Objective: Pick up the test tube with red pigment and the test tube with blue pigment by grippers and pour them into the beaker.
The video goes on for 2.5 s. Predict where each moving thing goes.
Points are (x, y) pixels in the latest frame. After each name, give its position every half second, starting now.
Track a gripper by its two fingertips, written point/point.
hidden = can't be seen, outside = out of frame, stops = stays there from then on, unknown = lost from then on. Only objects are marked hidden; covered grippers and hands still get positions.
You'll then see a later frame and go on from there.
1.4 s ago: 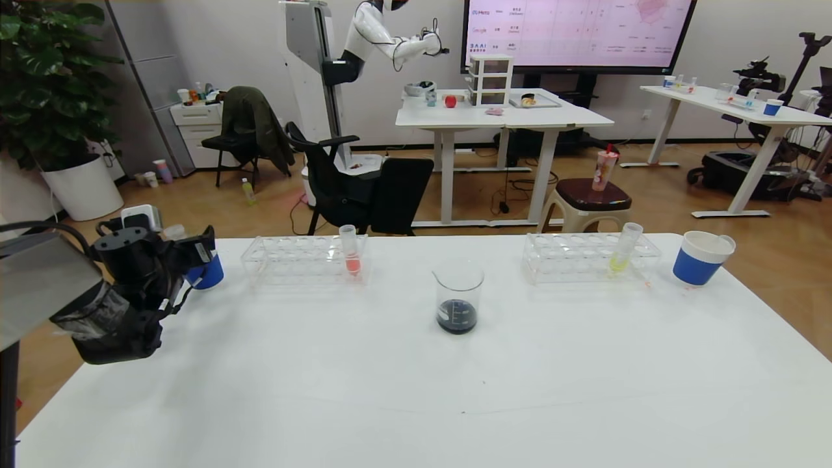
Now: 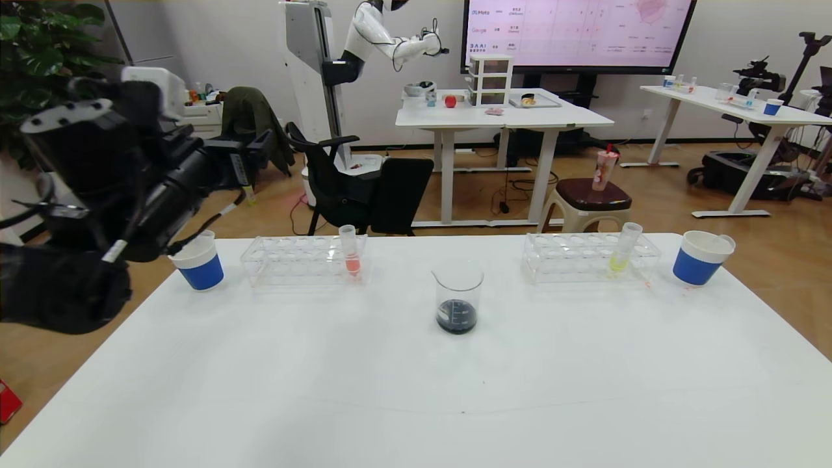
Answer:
left gripper: (190, 129)/(269, 134) (69, 122)/(182, 140) outside outside outside outside

